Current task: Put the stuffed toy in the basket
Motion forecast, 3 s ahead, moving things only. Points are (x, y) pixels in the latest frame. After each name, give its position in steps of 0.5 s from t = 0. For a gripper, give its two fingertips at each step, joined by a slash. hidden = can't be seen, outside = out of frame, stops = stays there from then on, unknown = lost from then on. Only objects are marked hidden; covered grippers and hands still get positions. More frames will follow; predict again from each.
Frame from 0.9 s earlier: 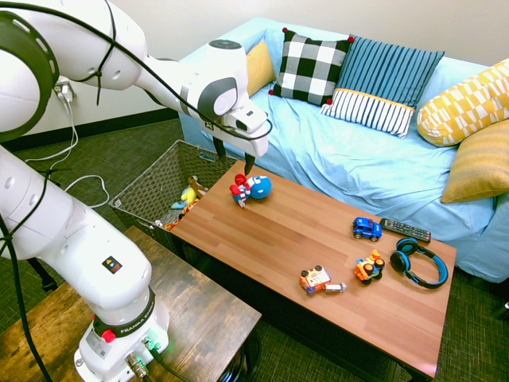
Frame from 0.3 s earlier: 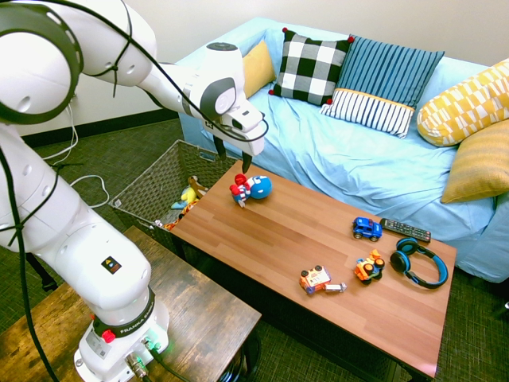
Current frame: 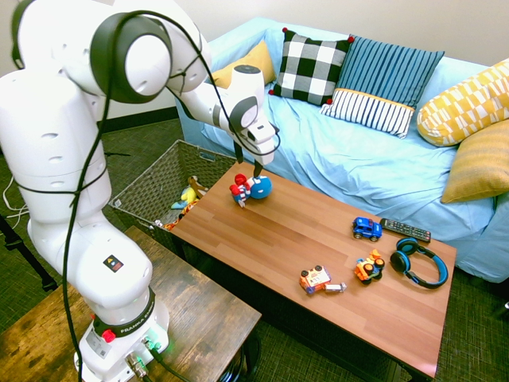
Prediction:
blue and red stuffed toy: (251, 189) (251, 189) (251, 189) (251, 189) (235, 185) (212, 179) (189, 173)
robot gripper: (240, 163)/(255, 177) (253, 173)/(266, 187) (255, 179)/(267, 193) (257, 180)/(265, 191) (241, 176)/(249, 185) (216, 169)/(225, 178) (192, 163)/(201, 170)

